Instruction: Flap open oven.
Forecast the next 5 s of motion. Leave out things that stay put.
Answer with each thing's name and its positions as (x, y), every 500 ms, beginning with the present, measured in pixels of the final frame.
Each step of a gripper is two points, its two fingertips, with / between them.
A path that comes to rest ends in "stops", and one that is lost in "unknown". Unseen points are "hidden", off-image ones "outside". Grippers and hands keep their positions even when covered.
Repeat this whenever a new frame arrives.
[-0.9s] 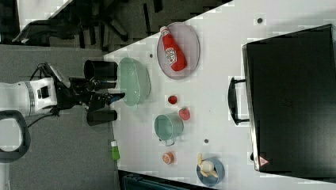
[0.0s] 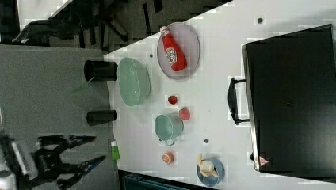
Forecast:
oven door with black handle: (243, 100) (243, 100) (243, 100) (243, 100) (243, 100) (243, 100) (243, 100) (241, 100) (239, 100) (237, 99) (236, 99)
robot gripper: (96, 138)/(106, 156) (123, 142)/(127, 151) (154, 135)/(156, 140) (189, 120)/(191, 123) (218, 112)/(218, 115) (243, 106)/(243, 109) (247, 104)/(247, 106) (242, 103)/(242, 105) (235, 102)/(235, 105) (230, 103)/(230, 106) (219, 102)/(219, 105)

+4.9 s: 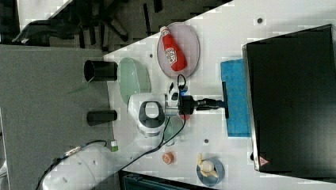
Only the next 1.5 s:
robot gripper: (227, 103)/(227, 106) (196, 99)/(196, 101) (164, 94)/(165, 97) (128, 105)/(129, 108)

